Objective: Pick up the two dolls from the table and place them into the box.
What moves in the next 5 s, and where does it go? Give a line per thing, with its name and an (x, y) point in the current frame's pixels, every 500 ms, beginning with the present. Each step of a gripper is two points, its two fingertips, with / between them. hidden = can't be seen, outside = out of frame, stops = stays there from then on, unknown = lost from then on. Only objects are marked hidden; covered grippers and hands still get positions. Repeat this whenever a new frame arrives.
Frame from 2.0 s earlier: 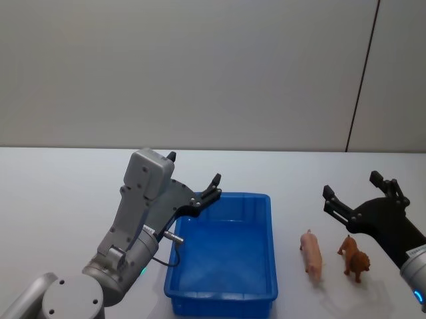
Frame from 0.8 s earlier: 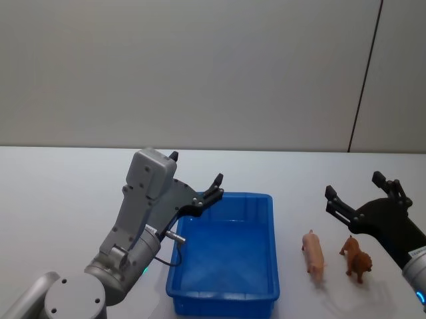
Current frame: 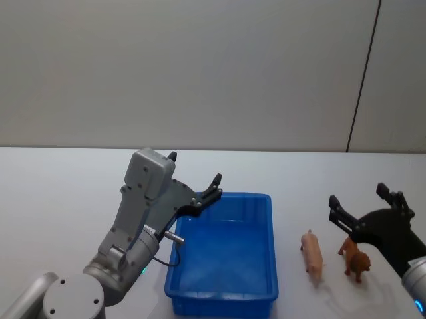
brown toy lion: (354, 258) (354, 258) (354, 258) (354, 258) (354, 258) (355, 257) (365, 240) (346, 211) (300, 202) (252, 210) (226, 259)
robot's right gripper: (330, 203)/(375, 190) (346, 227)/(391, 217) (346, 241)/(388, 229) (335, 251)/(373, 238) (333, 258)/(367, 246) (343, 256)/(361, 250) (350, 239)/(366, 233) (332, 214)/(348, 207) (287, 207)/(302, 198) (243, 216)/(257, 206) (225, 227)/(253, 207)

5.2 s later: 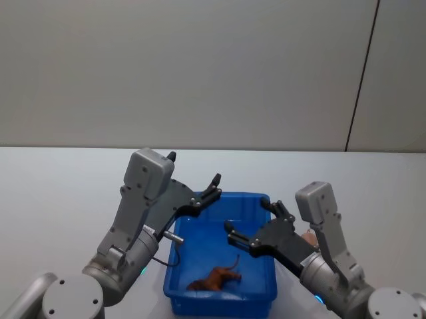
pink toy pig: (311, 256) hidden (311, 256) (311, 256) (311, 256) (311, 256) (311, 255) (306, 245) (293, 222) (265, 209) (251, 225)
robot's right gripper: (226, 226)/(260, 204) (254, 223)/(292, 203) (288, 233)/(328, 216) (300, 246)/(341, 232) (295, 253)/(334, 242) (286, 258)/(324, 247) (292, 259)/(315, 253) (299, 253)/(313, 249) (284, 228)/(298, 223) (249, 213)/(263, 206) (217, 217)/(246, 203)

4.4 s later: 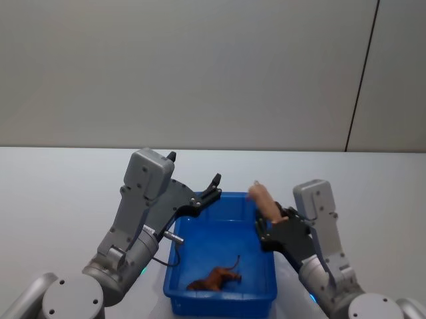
brown toy lion: (215, 279) (209, 279) (205, 278) stops
pink toy pig: (268, 206) (254, 222) (242, 235) stops
robot's left gripper: (172, 154)/(215, 175) (172, 154)/(215, 175) (172, 154)/(215, 175) (172, 154)/(215, 175) (172, 154)/(215, 175) (170, 156)/(212, 176) (151, 169)/(194, 187) (131, 196)/(173, 210) (114, 223)/(155, 235) (104, 237)/(144, 248) (104, 245)/(142, 255)
robot's right gripper: (257, 215)/(272, 209) (220, 217)/(246, 203) (221, 216)/(259, 199) (258, 205)/(299, 191) (299, 205)/(343, 195) (314, 206)/(358, 198) (318, 207)/(363, 199) stops

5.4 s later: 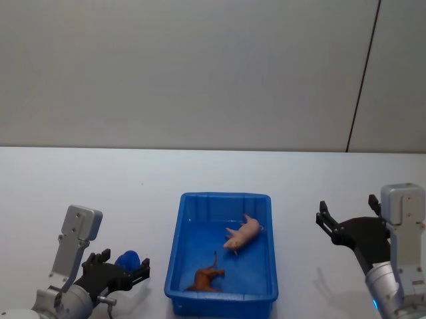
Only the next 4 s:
round blue toy: (127, 266) (129, 265) (131, 263) (132, 253) (145, 220) (174, 190) (203, 199) (208, 269) (213, 270)
robot's left gripper: (106, 252)/(143, 261) (117, 253)/(139, 259) (124, 252)/(133, 255) (126, 245)/(133, 247) (142, 206)/(146, 208) (172, 176)/(176, 179) (206, 167)/(217, 177) (228, 163)/(251, 191) (235, 161)/(261, 197)

